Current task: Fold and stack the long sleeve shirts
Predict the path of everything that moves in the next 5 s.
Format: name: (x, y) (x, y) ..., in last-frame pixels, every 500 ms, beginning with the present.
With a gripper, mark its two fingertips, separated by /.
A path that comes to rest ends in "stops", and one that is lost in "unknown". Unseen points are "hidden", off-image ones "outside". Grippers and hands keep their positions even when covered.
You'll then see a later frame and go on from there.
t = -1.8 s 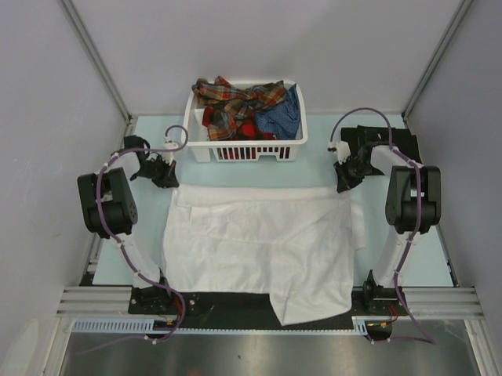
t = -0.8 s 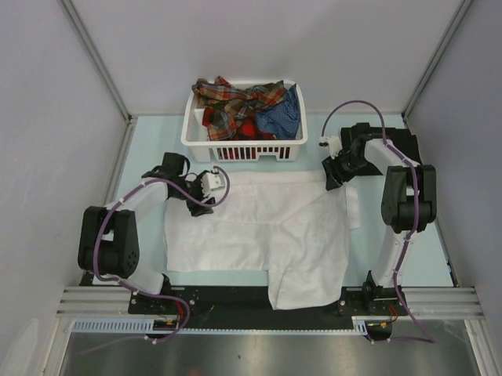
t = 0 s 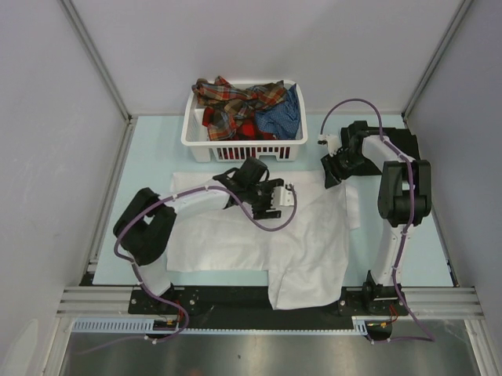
robot's left gripper: (277, 198)/(275, 217) (285, 210)/(284, 218) (284, 211)/(284, 212) (275, 207)/(274, 224) (212, 179)/(220, 192) (198, 187)/(204, 197) (197, 189)/(197, 189) (187, 179)/(194, 188) (182, 223)/(185, 242) (179, 243)/(178, 264) (180, 239)/(181, 259)
robot's right gripper: (326, 187)/(332, 183) (328, 189)/(330, 188) (329, 191)/(329, 191) (329, 196)/(332, 193) (327, 193)/(332, 189) (327, 194)/(332, 191) (328, 193)/(333, 190) (327, 195)/(335, 189) (341, 250)/(341, 230) (347, 295)/(331, 278) (320, 300)/(310, 288)

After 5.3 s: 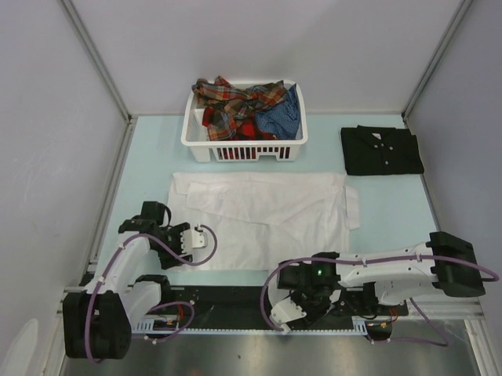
white long sleeve shirt: (264, 229) (264, 229) (264, 229) (264, 229) (264, 228) (264, 227) (263, 224) (262, 222) (261, 212) (260, 208) (260, 206)
robot's left gripper: (179, 244)/(181, 264) (179, 245)/(180, 265) (179, 246)/(180, 265) (181, 249)/(179, 267) (175, 257)/(168, 274) (174, 260)/(173, 263) (176, 256)/(172, 268) (173, 266)/(173, 266) (175, 237)/(175, 237) (178, 219)/(178, 219) (175, 212)/(177, 219)
robot's right gripper: (319, 316)/(308, 304) (315, 316)/(307, 306) (312, 309)/(304, 299) (306, 303)/(305, 301) (305, 300)/(305, 300) (305, 288)/(305, 288) (304, 267)/(304, 267) (305, 251)/(305, 251) (310, 211)/(310, 211) (306, 186)/(306, 186) (303, 188)/(303, 176)

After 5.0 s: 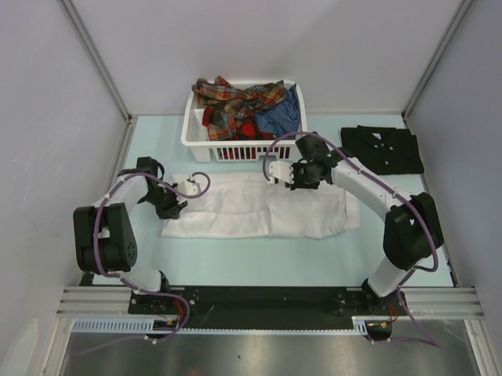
robot's left gripper: (177, 213)/(178, 218) (185, 196)/(191, 214) (264, 230)/(268, 247) (281, 234)/(281, 234) (289, 235)/(289, 235) (274, 187)/(282, 196) (273, 214)/(282, 226) (280, 198)/(280, 198) (275, 188)/(275, 188) (251, 159)/(258, 175) (174, 224)/(177, 245)
robot's right gripper: (302, 186)/(302, 181) (333, 192)/(342, 180) (334, 213)/(343, 209) (339, 216)/(339, 216) (339, 215)/(339, 215) (341, 216)/(341, 216) (345, 216)/(347, 216) (341, 220)/(348, 218) (342, 229)/(343, 229) (347, 227)/(347, 227) (346, 233)/(349, 232)

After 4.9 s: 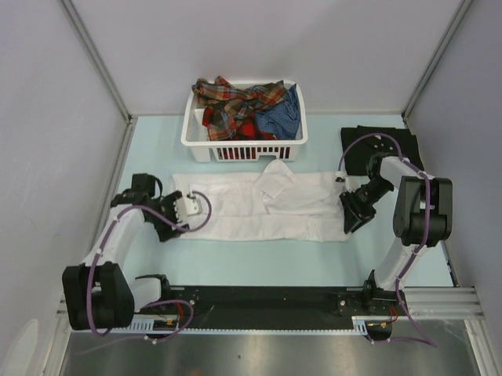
robot's left gripper: (175, 214)/(179, 235) (167, 229)/(167, 233) (157, 234)/(157, 248) (161, 212)/(165, 225) (170, 214)/(175, 222) (163, 216)/(164, 217) (157, 203)/(166, 217) (170, 165)/(186, 185) (165, 161)/(185, 180) stops
robot's right gripper: (345, 232)/(350, 231) (348, 233)/(348, 233) (344, 242)/(350, 239) (346, 222)/(352, 220) (342, 218)/(347, 217) (342, 218)/(342, 218) (335, 212)/(341, 209) (286, 190)/(293, 178) (252, 193)/(258, 181) (257, 190)/(258, 188) (255, 195)/(262, 184)

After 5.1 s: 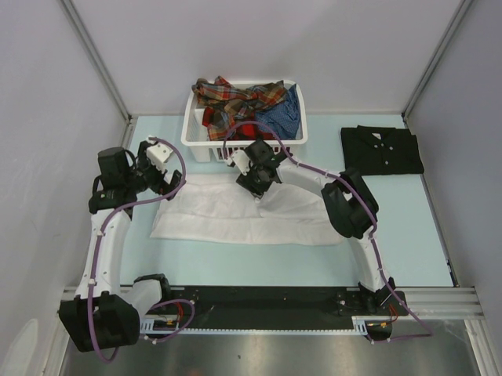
white long sleeve shirt: (253, 208) (253, 208) (253, 208) (254, 206) (254, 207) (253, 207) (253, 208) (253, 209) (254, 207) (255, 203) (260, 195)
robot's left gripper: (165, 162)/(185, 180) (164, 160)/(185, 178) (164, 154)/(185, 174) (188, 149)/(206, 164) (235, 154)/(254, 168) (239, 153)/(258, 161) (249, 166)/(249, 166) (256, 190)/(256, 192) (257, 199)/(257, 201) (222, 166)/(233, 195) (200, 166)/(219, 188)
robot's right gripper: (255, 195)/(262, 185) (260, 188)/(260, 188) (258, 176)/(258, 176) (268, 152)/(268, 152) (247, 150)/(247, 150) (247, 151)/(247, 151) (257, 150)/(268, 151) (272, 194)/(278, 172) (256, 195)/(255, 189) (278, 134)/(278, 134) (278, 101)/(278, 101)

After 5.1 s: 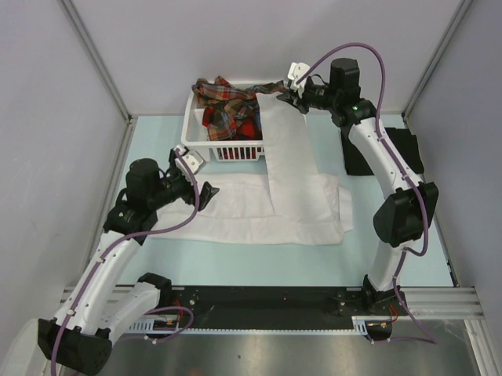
white long sleeve shirt: (260, 194) (258, 199) (255, 206) stops
robot's left gripper: (198, 166)/(218, 187) (180, 164)/(204, 180) (181, 176)/(201, 178) (193, 191)/(205, 178) (199, 193)/(208, 177) (205, 187)/(205, 187) (200, 184)/(200, 184) (194, 176)/(194, 176) (186, 186)/(189, 187) (171, 194)/(183, 202) (172, 203)/(183, 212)
robot's right gripper: (277, 97)/(277, 97) (253, 150)/(253, 150) (228, 176)/(228, 176) (216, 186)/(216, 186) (210, 191)/(210, 191) (205, 195)/(207, 191) (256, 195)/(266, 175) (303, 219)/(317, 208) (318, 223)/(327, 218) (332, 223)/(340, 219) (336, 231)/(345, 226)

